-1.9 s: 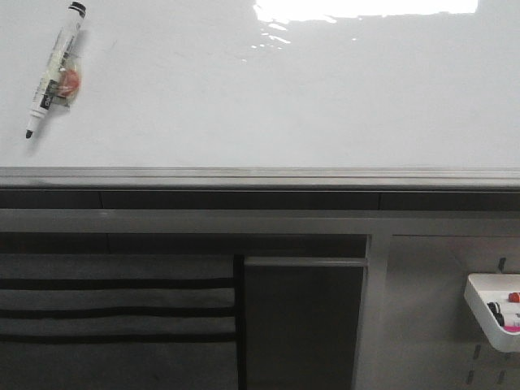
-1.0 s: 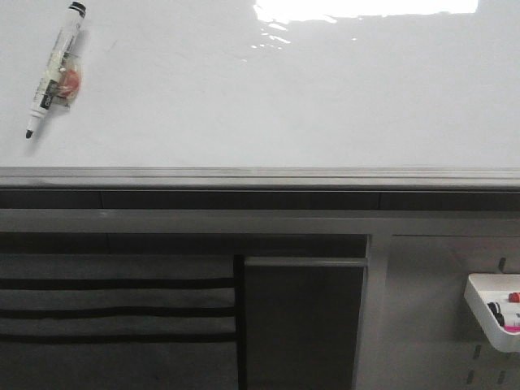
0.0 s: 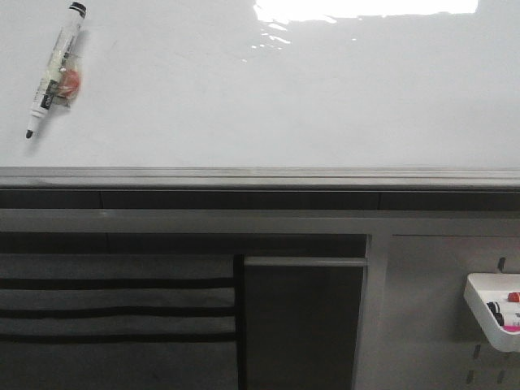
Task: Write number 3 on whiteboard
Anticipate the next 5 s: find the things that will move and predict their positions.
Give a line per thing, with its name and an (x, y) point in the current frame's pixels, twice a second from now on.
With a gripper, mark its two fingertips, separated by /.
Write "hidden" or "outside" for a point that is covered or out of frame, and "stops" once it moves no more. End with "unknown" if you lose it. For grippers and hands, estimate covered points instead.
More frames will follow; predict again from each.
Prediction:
whiteboard marker with taped red magnet: (56, 70) (56, 70) (56, 70) (56, 70) (56, 70) (56, 70) (56, 70) (57, 63) (56, 45) (89, 35) (173, 36)
left gripper: outside outside outside outside outside (16, 91)/(2, 81) (54, 107)/(33, 90) (73, 112)/(50, 91) (51, 97)/(37, 78) (60, 100)/(56, 78) (115, 128)/(120, 99)

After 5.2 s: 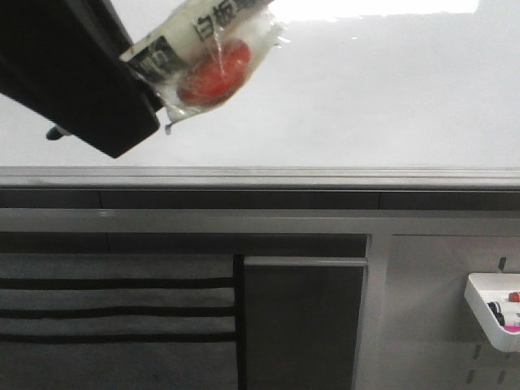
whiteboard marker with taped red magnet: (206, 37) (206, 37) (206, 37) (208, 38) (226, 36) (337, 5) (369, 14) (312, 8) (313, 33) (313, 59) (294, 84)
left gripper: (136, 140)/(146, 107) (136, 140)/(146, 107) (136, 142)/(146, 109) (132, 129)/(143, 94) (119, 49)/(134, 7) outside outside outside outside outside outside
right gripper: outside (271, 16)/(284, 5) (272, 18)/(286, 6) (276, 20)/(291, 8) (292, 16)/(307, 5) outside (439, 2)/(452, 7) outside outside outside (303, 75)/(324, 76)

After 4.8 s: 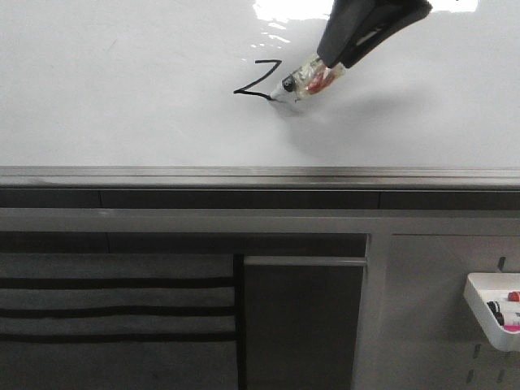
whiteboard marker with taped red magnet: (314, 74) (265, 97) (341, 50) (343, 54) (294, 45) (285, 43) (284, 40) (176, 26) (57, 50) (58, 69) (52, 74)
left gripper: outside outside outside outside (226, 105)/(227, 53) (229, 105)/(229, 64) (230, 101)/(229, 69) (152, 63)/(148, 53) (56, 37)/(55, 88) (69, 65)/(65, 113) (77, 88)/(19, 91)
right gripper: (325, 62)/(346, 63) (271, 93)/(292, 93) (380, 46)/(392, 34) (390, 54)/(398, 37) (347, 44)/(357, 27) (339, 42)/(349, 24) (340, 46)/(352, 22) outside outside outside outside

